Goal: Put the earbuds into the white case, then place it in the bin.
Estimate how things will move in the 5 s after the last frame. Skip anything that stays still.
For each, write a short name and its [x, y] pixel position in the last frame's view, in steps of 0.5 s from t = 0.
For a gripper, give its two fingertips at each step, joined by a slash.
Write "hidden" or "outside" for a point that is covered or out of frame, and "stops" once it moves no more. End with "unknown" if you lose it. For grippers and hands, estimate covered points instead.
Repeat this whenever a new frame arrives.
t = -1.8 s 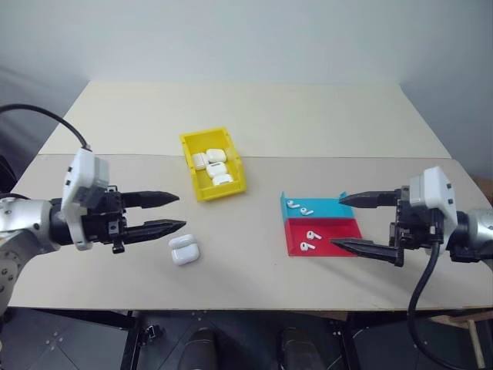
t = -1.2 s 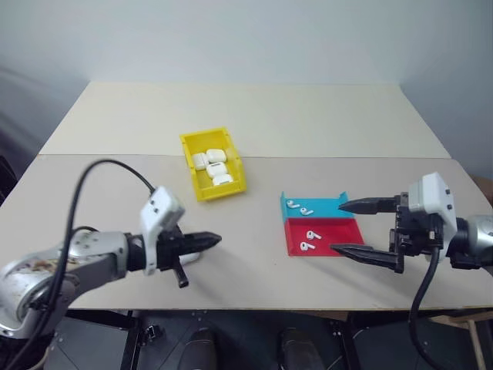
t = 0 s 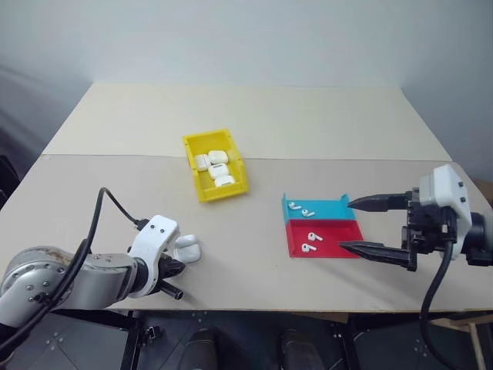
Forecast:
white earbud charging case: [186, 249] [188, 245] [190, 242] [190, 242] [190, 242] [190, 242] [190, 242] [190, 242] [190, 242] [179, 209] [213, 177]
left gripper: [183, 264]/[185, 267] [177, 255]/[178, 258] [168, 248]/[169, 251] [140, 240]/[144, 249] [164, 217]/[176, 241] [179, 223]/[192, 245] [182, 228]/[192, 253] [183, 231]/[194, 257] [181, 234]/[193, 257] [173, 202]/[186, 224] [211, 173]/[223, 203]
right gripper: [347, 205]/[338, 244] [345, 207]/[337, 247] [342, 215]/[334, 255] [344, 219]/[335, 260] [343, 213]/[335, 255] [342, 215]/[334, 255] [340, 218]/[332, 258] [340, 218]/[332, 259] [340, 218]/[333, 259] [344, 212]/[336, 253] [345, 190]/[334, 227]

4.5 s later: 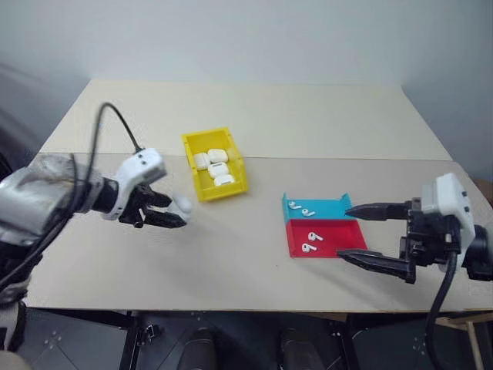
white earbud charging case: [179, 209] [213, 177] [213, 209] [222, 222] [227, 230] [232, 236] [234, 228] [249, 194] [259, 183] [267, 185] [272, 189]
white earbud: [313, 236] [313, 236] [313, 236] [313, 235] [313, 235] [313, 234] [315, 212] [292, 161] [269, 154] [269, 163] [275, 168]
left gripper: [173, 202]/[186, 224] [211, 173]/[223, 203] [215, 190]/[223, 237] [225, 204]/[229, 249] [234, 212]/[233, 258] [240, 217]/[237, 264] [241, 208]/[239, 255] [250, 181]/[256, 222] [258, 172]/[267, 210] [266, 173]/[274, 213] [270, 177]/[278, 219]
right gripper: [344, 212]/[336, 253] [345, 190]/[334, 227] [333, 201]/[324, 237] [324, 212]/[318, 237] [316, 222]/[314, 238] [310, 232]/[310, 239] [311, 211]/[310, 216] [289, 157]/[284, 165] [266, 148]/[261, 158] [266, 156]/[260, 166] [272, 161]/[266, 174]

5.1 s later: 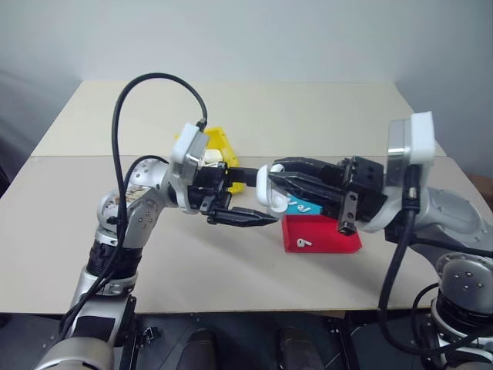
white earbud charging case: [273, 190] [273, 190] [265, 180] [257, 181] [263, 185] [266, 185] [266, 184] [264, 183] [264, 181] [271, 175] [284, 178]
white earbud: [277, 170] [278, 170] [270, 170] [263, 171] [269, 175] [272, 176] [271, 175] [269, 174] [269, 172] [277, 165] [288, 168]
white earbud: [303, 208] [303, 208] hidden [303, 208] [303, 208] [303, 208] [303, 208] [303, 207] [308, 197] [324, 161] [307, 168]
left gripper: [271, 178]/[279, 220] [272, 178]/[280, 220] [263, 168]/[273, 208] [256, 169]/[264, 208] [263, 173]/[272, 213] [266, 173]/[275, 213] [265, 172]/[274, 212] [264, 171]/[273, 212] [263, 169]/[274, 210] [270, 164]/[281, 204] [282, 168]/[293, 207]
right gripper: [273, 162]/[267, 175] [274, 161]/[269, 175] [278, 163]/[267, 200] [319, 168]/[313, 198] [304, 186]/[309, 205] [300, 196]/[304, 209] [299, 199]/[302, 210] [301, 200]/[301, 210] [307, 192]/[305, 201] [322, 157]/[318, 167] [305, 162]/[298, 175]

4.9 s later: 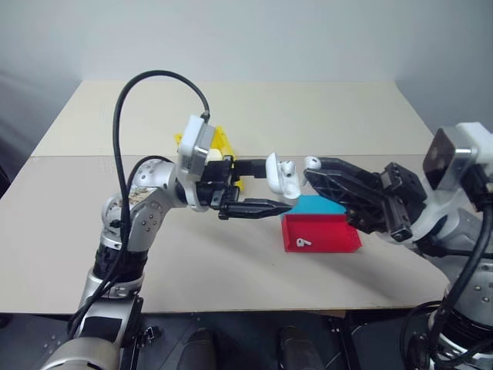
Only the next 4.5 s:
white earbud charging case: [283, 178] [283, 178] [283, 176] [286, 173] [290, 175] [283, 171] [260, 160] [217, 151] [204, 177] [204, 177]
white earbud: [312, 164] [294, 177] [290, 182] [294, 178] [298, 180] hidden hidden hidden hidden hidden
left gripper: [282, 168]/[293, 207] [282, 168]/[293, 207] [281, 167]/[292, 204] [285, 164]/[295, 200] [289, 164]/[297, 198] [281, 160]/[289, 192] [257, 152]/[269, 177] [209, 142]/[232, 148] [193, 142]/[223, 148] [181, 187]/[193, 227]
right gripper: [310, 159]/[303, 172] [295, 168]/[288, 190] [301, 165]/[295, 196] [313, 145]/[311, 152] [270, 147]/[269, 150] [300, 143]/[300, 147] [312, 152]/[312, 155] [295, 167]/[294, 170] [298, 179]/[298, 182] [311, 214]/[310, 217]

